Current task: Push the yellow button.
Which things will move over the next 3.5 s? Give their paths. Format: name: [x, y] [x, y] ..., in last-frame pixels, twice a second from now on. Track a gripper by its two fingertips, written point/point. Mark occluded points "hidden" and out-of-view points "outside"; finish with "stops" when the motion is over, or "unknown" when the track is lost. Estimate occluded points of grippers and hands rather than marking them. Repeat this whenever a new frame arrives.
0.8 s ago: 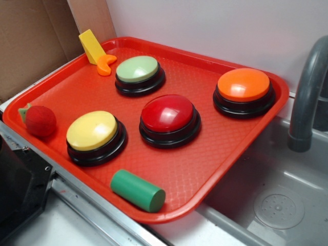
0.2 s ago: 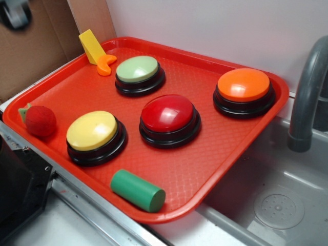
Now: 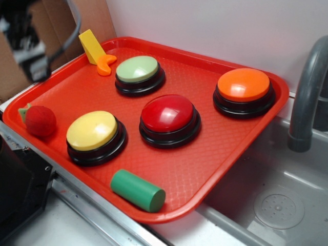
robot's right gripper: [25, 45]/[43, 67] [67, 100]/[82, 125] [112, 115]/[125, 139] [88, 84]/[103, 109] [61, 74]/[77, 96] [41, 63]/[60, 80] [28, 54]/[47, 68] [28, 46]/[50, 58]

